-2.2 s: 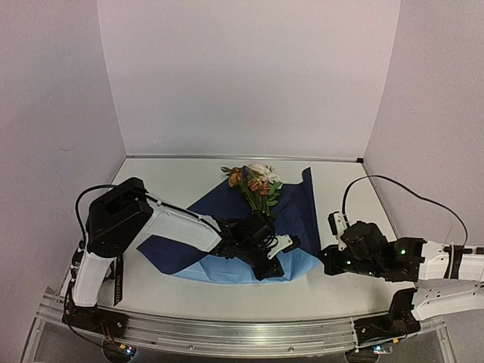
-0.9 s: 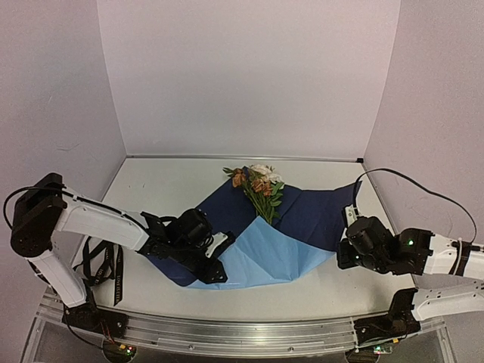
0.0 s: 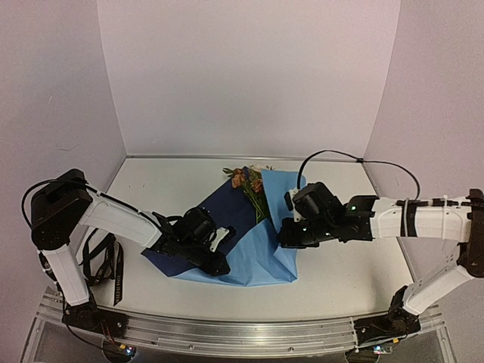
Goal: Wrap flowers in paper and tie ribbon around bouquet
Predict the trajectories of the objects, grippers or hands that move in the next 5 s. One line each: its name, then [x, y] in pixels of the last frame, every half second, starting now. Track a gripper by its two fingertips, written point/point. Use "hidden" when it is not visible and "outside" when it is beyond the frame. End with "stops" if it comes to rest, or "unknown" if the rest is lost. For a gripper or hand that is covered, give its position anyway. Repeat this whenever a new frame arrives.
left gripper: [230, 270]/[227, 274] [229, 269]/[226, 273] [229, 268]/[226, 271] [228, 262]/[225, 266] [228, 250]/[225, 254] [229, 235]/[227, 239] [231, 221]/[229, 225] [229, 220]/[228, 223] [228, 218]/[227, 221] stops
right gripper: [276, 237]/[278, 240] [250, 237]/[251, 240] [243, 243]/[245, 247] [245, 257]/[247, 260] [245, 261]/[247, 264] [243, 260]/[245, 264] [240, 259]/[243, 263] [248, 258]/[251, 263] [266, 265]/[269, 270] [287, 275]/[291, 280] [281, 275]/[285, 281]

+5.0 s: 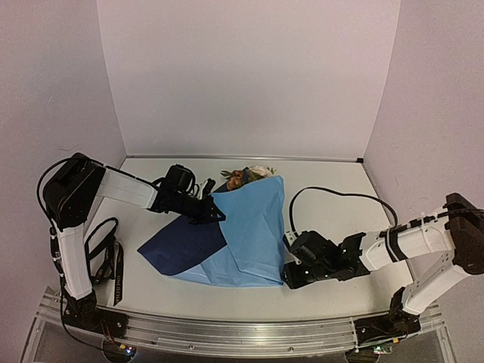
left gripper: [225, 217]/[224, 220] [222, 218]/[221, 222] [223, 218]/[221, 222] [223, 219]/[222, 222] [224, 217]/[222, 221] [232, 234]/[230, 238] [243, 256]/[240, 259] [250, 270]/[247, 273] stops
right gripper: [281, 275]/[285, 281] [277, 279]/[280, 284] [270, 272]/[273, 276] [264, 265]/[266, 268] [262, 270]/[264, 273] [261, 270]/[263, 274] [260, 270]/[262, 274] [261, 272]/[264, 276] [269, 281]/[272, 285] [260, 247]/[264, 253] [266, 228]/[270, 235]

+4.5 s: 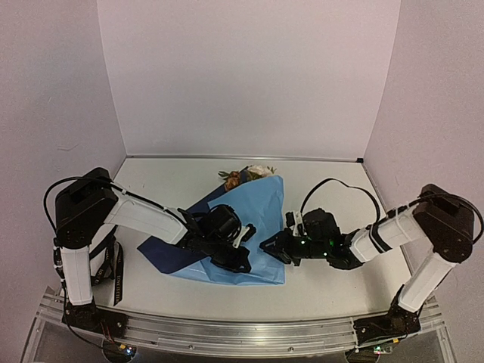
blue wrapping paper: [227, 234] [227, 235] [228, 235] [227, 235] [225, 235] [221, 235] [219, 234] [219, 234] stops
flower bouquet: [253, 193] [253, 193] [253, 193] [251, 193] [246, 194] stops
left gripper: [251, 268]/[248, 272] [251, 268]/[248, 272] [251, 268]/[248, 272] [251, 268]/[248, 272] [250, 268]/[247, 272] [236, 269]/[233, 273] [215, 275]/[212, 278] [208, 272]/[205, 276] [205, 265]/[202, 269] [188, 271]/[185, 275] [178, 262]/[175, 267]
right gripper: [259, 245]/[263, 251] [267, 227]/[270, 234] [275, 210]/[277, 216] [281, 196]/[284, 203] [285, 190]/[290, 197] [263, 228]/[269, 234] [236, 260]/[241, 264] [228, 267]/[233, 271] [226, 268]/[230, 272] stops

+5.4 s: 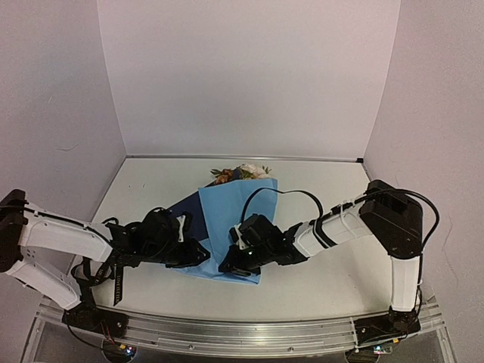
left gripper: [210, 253]/[208, 258] [219, 267]/[216, 272] [206, 268]/[203, 273] [188, 264]/[185, 269] [167, 260]/[163, 266] [153, 257]/[149, 263] [149, 256]/[145, 262] [157, 255]/[152, 261] [157, 256]/[153, 262] [156, 259]/[152, 264] [154, 260]/[151, 264]
right gripper: [219, 268]/[223, 272] [217, 269]/[221, 273] [215, 270]/[220, 274] [215, 271]/[219, 275] [215, 271]/[219, 275] [215, 271]/[219, 275] [216, 271]/[220, 275] [215, 271]/[219, 275] [211, 263]/[215, 266] stops

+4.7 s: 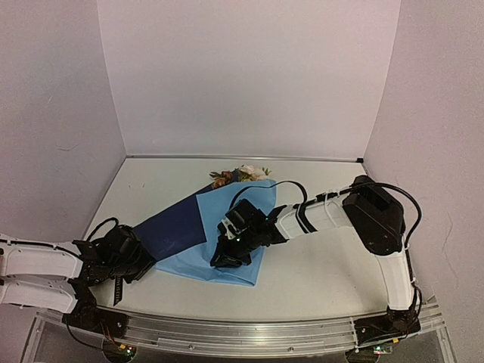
blue wrapping paper: [214, 233] [215, 232] [228, 228] [233, 225] [235, 225] [236, 225] [237, 226] [238, 226] stops
left gripper: [156, 259]/[152, 265] [155, 258]/[152, 262] [184, 231]/[182, 235] [207, 227]/[206, 231] [219, 229]/[218, 232] [225, 230]/[224, 234] [236, 235]/[235, 239] [246, 240]/[245, 244] [253, 243]/[252, 247] [255, 242]/[254, 247] [236, 222]/[235, 227]
right gripper: [210, 264]/[215, 267] [209, 264]/[214, 267] [209, 264]/[214, 267] [207, 262]/[212, 265] [214, 259]/[219, 262] [228, 249]/[232, 253] [243, 251]/[248, 256] [258, 254]/[264, 258] [266, 242]/[275, 248] [263, 220]/[272, 227] [264, 217]/[268, 221]

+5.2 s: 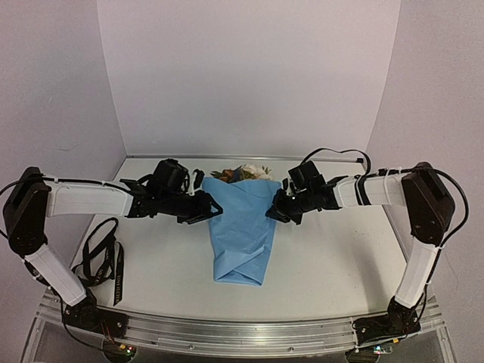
flower bouquet: [242, 193] [242, 193] [241, 193] [241, 192] [240, 192] [238, 193] [236, 194] [234, 196] stops
left gripper: [222, 209]/[222, 213] [219, 205]/[213, 213] [217, 203]/[209, 212] [213, 204]/[212, 207] [213, 203]/[212, 206] [211, 207]/[210, 210] [210, 211]/[208, 214] [208, 216]/[206, 219] stops
right gripper: [265, 214]/[268, 217] [268, 215]/[271, 218] [269, 216]/[273, 219] [264, 217]/[277, 224] [251, 244]/[266, 250] [248, 249]/[253, 252] [246, 259]/[249, 262] [243, 270]/[247, 274] [239, 280]/[243, 284] [230, 283]/[234, 288] [229, 280]/[233, 286]

